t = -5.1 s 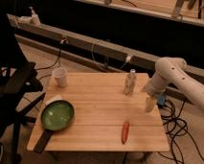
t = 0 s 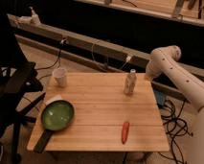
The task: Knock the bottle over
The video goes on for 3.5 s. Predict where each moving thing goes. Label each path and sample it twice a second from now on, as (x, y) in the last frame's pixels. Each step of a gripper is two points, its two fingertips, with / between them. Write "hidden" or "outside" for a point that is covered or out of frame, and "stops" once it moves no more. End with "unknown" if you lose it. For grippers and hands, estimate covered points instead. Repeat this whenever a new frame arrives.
clear plastic bottle: (130, 83) (130, 83) (130, 83) (130, 83) (130, 83) (130, 83) (124, 85) (119, 86)
robot's right gripper: (146, 82)/(147, 76) (146, 84)/(147, 78) (144, 86)/(144, 80) (142, 85)/(143, 83) (141, 82)/(141, 81) (142, 80)/(142, 79) (132, 79)/(132, 78) (123, 83)/(123, 77)

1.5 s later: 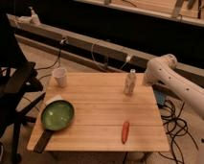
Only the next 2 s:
clear plastic bottle: (130, 83) (130, 83) (130, 83) (124, 85) (119, 86)
robot's right gripper: (142, 85)/(143, 83) (141, 82)/(141, 81) (142, 80)/(142, 79) (132, 79)/(132, 78) (123, 83)/(123, 77)

